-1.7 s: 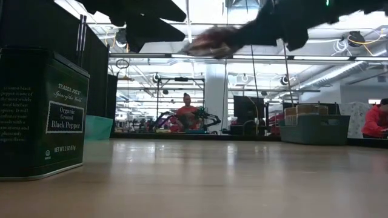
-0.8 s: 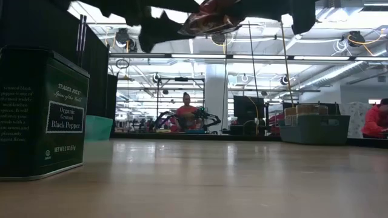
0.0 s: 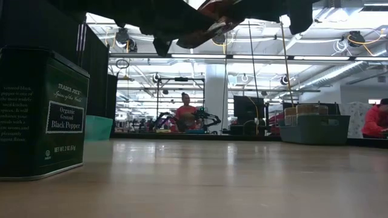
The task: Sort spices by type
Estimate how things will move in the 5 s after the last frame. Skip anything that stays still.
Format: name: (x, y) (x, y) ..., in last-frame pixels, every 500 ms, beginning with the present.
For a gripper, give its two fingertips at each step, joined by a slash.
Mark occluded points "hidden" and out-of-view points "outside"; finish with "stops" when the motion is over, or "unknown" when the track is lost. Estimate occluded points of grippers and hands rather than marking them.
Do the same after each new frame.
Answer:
red-orange spice packet: (209, 22) (171, 46) (133, 70) hidden hidden (77, 108) stops
robot's left gripper: (213, 17)/(214, 15) (197, 10)/(197, 8) (138, 61)/(139, 61) (86, 90)/(88, 90) (72, 99)/(74, 100) (70, 102)/(71, 104) (76, 103)/(78, 105) (79, 107)/(85, 111) (77, 103)/(85, 108) (85, 93)/(89, 97) (86, 96)/(86, 96)
robot's right gripper: (226, 13)/(227, 12) (233, 0)/outside (242, 1)/(248, 3) (240, 4)/(246, 5) (240, 9)/(246, 10) (240, 11)/(246, 11) (240, 11)/(246, 11) (240, 12)/(246, 13) (240, 13)/(246, 13) (240, 17)/(246, 17) (237, 25)/(243, 25)

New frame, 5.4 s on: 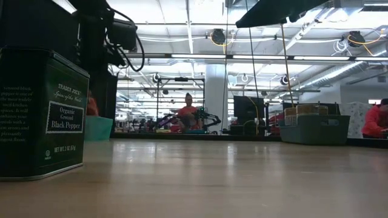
robot's left gripper: (87, 85)/(87, 86) (86, 85)/(90, 90) (87, 93)/(90, 96) (103, 80)/(107, 80) (95, 32)/(101, 17) outside outside outside outside (38, 12)/outside (37, 42)/(78, 24)
robot's right gripper: (237, 26)/(243, 25) (238, 27)/(243, 26) (238, 27)/(243, 27) (237, 28)/(242, 28) (249, 5)/(254, 9) outside/(260, 2) outside outside outside outside outside

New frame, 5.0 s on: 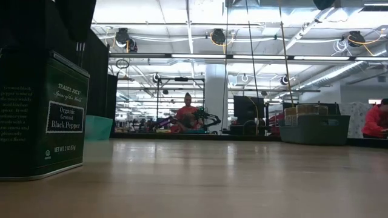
green black pepper tin: (41, 114) (42, 87) (42, 61) (42, 40) hidden hidden hidden hidden hidden hidden hidden
robot's left gripper: (37, 42)/(78, 24) (32, 73)/(72, 64) (43, 90)/(63, 85) outside outside outside outside outside outside outside outside

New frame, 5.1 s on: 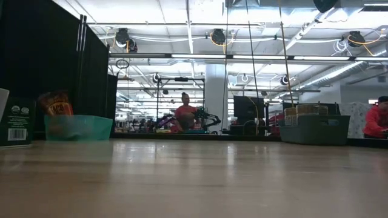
white plastic bin: (2, 104) (2, 104) (2, 104) (4, 108) (5, 112) (8, 115) stops
robot's right gripper: outside outside outside outside outside outside outside outside/(281, 0) stops

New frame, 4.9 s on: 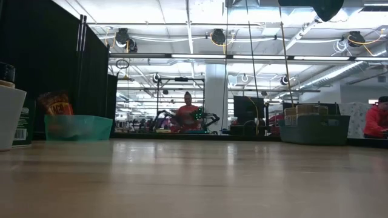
robot's left gripper: outside outside outside outside outside outside outside outside (85, 34)/(85, 34) (57, 80)/(56, 80) (34, 103)/(34, 103)
robot's right gripper: outside/(280, 1) outside/(280, 1) outside/(280, 1) outside/(280, 1) outside/(280, 1) outside/(280, 1) outside/(280, 1) outside/(278, 3) outside/(279, 4) (278, 2)/(277, 14) (276, 5)/(275, 16)

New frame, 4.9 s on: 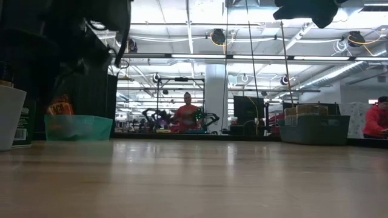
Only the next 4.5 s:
white plastic bin: (9, 116) (9, 116) (5, 109) stops
robot's left gripper: (40, 100)/(40, 100) (17, 107)/(17, 107) outside outside outside outside outside (4, 98)/(4, 98) (26, 95)/(26, 95) (19, 83)/(19, 83)
robot's right gripper: (276, 4)/(275, 16) (277, 7)/(275, 17) (277, 7)/(275, 17) (276, 10)/(276, 21) (269, 25)/(270, 33) stops

